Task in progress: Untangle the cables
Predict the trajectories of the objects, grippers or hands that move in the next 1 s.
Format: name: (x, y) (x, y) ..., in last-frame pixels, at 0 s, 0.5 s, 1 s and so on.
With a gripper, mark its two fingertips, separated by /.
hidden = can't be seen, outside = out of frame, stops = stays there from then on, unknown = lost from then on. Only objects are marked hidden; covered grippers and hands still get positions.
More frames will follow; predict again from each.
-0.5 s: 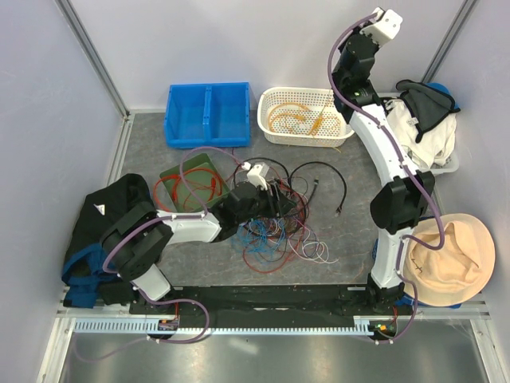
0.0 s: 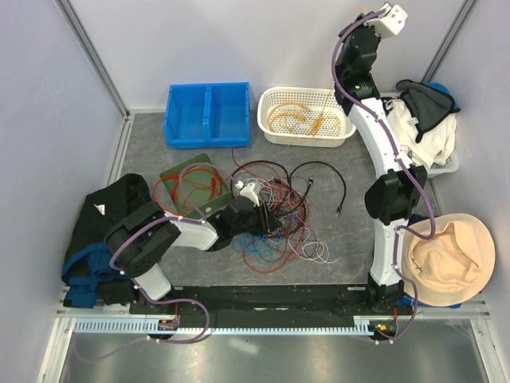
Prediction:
robot's right gripper: (364, 15)/(364, 15) (358, 15)/(358, 15) (328, 54)/(345, 66)

